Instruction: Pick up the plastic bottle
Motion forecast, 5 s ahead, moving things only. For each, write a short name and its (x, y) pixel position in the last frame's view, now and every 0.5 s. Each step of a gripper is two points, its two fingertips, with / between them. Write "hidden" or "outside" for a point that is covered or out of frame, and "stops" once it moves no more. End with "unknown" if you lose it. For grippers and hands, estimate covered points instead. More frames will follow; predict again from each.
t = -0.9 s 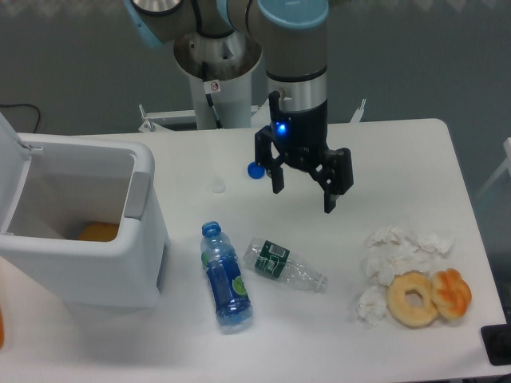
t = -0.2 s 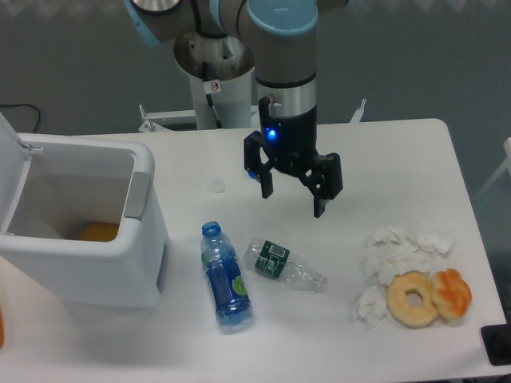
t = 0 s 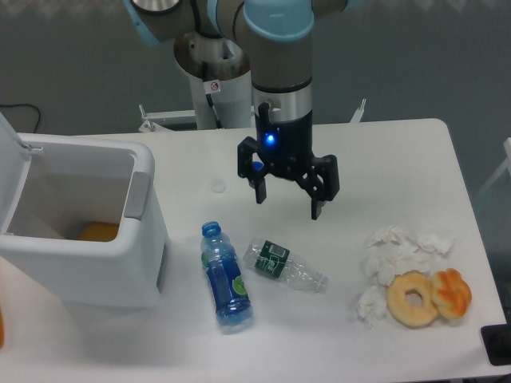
gripper: (314, 216)/(263, 202) (303, 230)/(249, 226) (287, 256)/(233, 258) (279, 279)/(230, 284) (274, 296)/(226, 300) (269, 299)/(222, 302) (264, 303)/(218, 304) (263, 304)/(217, 304) (260, 308)/(214, 308) stops

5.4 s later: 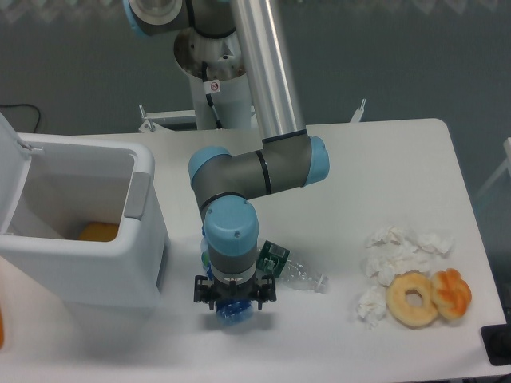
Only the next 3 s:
blue plastic bottle: (226, 277) (227, 277) (227, 277) (239, 278) (254, 280) (271, 265) (273, 260)
gripper: (259, 305)/(214, 306) (256, 306)/(216, 307) (254, 307)/(218, 307) (259, 308)/(221, 308) (272, 316)/(227, 312) (299, 291)/(251, 280) (293, 291)/(246, 277)

